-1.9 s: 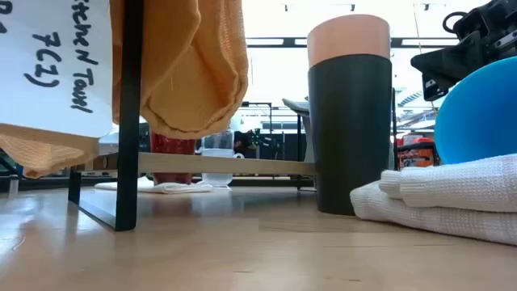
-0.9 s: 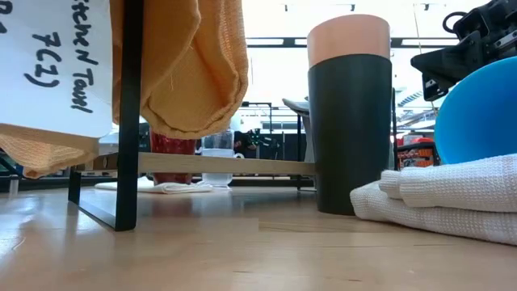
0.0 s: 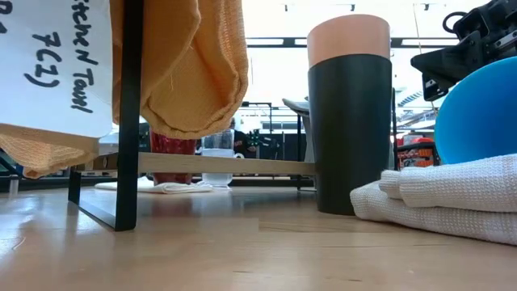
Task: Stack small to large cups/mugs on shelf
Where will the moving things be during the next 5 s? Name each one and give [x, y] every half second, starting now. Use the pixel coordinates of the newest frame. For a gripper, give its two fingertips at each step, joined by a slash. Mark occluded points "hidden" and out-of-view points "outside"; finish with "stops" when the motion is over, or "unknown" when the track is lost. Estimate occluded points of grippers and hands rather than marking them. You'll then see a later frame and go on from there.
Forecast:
black robot gripper: [412, 61]/[427, 99] [412, 61]/[427, 99] [412, 61]/[427, 99] [412, 61]/[427, 99] [412, 61]/[427, 99] [412, 61]/[427, 99] [412, 61]/[427, 99] [412, 61]/[427, 99] [412, 54]/[427, 95] [421, 23]/[442, 67] [447, 15]/[509, 15]

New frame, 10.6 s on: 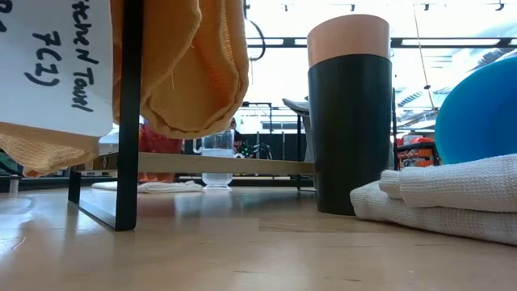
translucent purple cup: [162, 132] hidden hidden hidden [225, 50] hidden [163, 100] [164, 123] [166, 125] [167, 128] [167, 130]
translucent orange cup: [159, 154] [183, 154] [175, 154] [162, 154] [168, 154] stops

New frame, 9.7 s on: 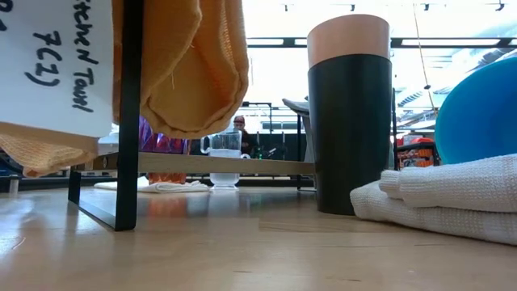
black robot gripper: outside outside outside outside outside [351, 24]/[322, 15] [349, 45]/[317, 38] [349, 52]/[319, 49] [349, 55]/[324, 56] [349, 54]/[333, 57] [350, 52]/[341, 57]

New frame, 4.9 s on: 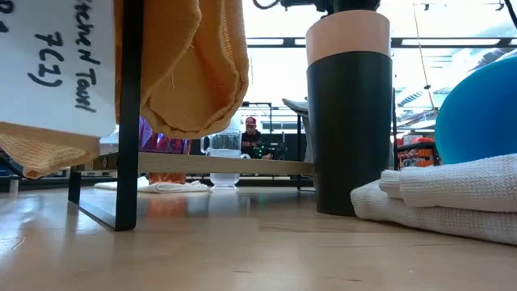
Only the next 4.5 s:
pink cup: [349, 98] [350, 81] [347, 47] [337, 6] [341, 8] [351, 26] [361, 43] [364, 76] [383, 114] [379, 127]
black cup: [351, 133] [351, 127] [347, 119] [323, 121] [301, 124] stops
white waffle-weave towel: [448, 199] [456, 202] [470, 208] stops
blue plastic cup: [486, 121] [494, 122] [508, 122] stops
black robot gripper: [349, 53]/[341, 58] [350, 36]/[342, 41] [350, 11]/[342, 16] outside outside outside [367, 6]/[359, 10] [368, 35]/[360, 38] [385, 74]/[377, 77] [382, 87]/[374, 90]

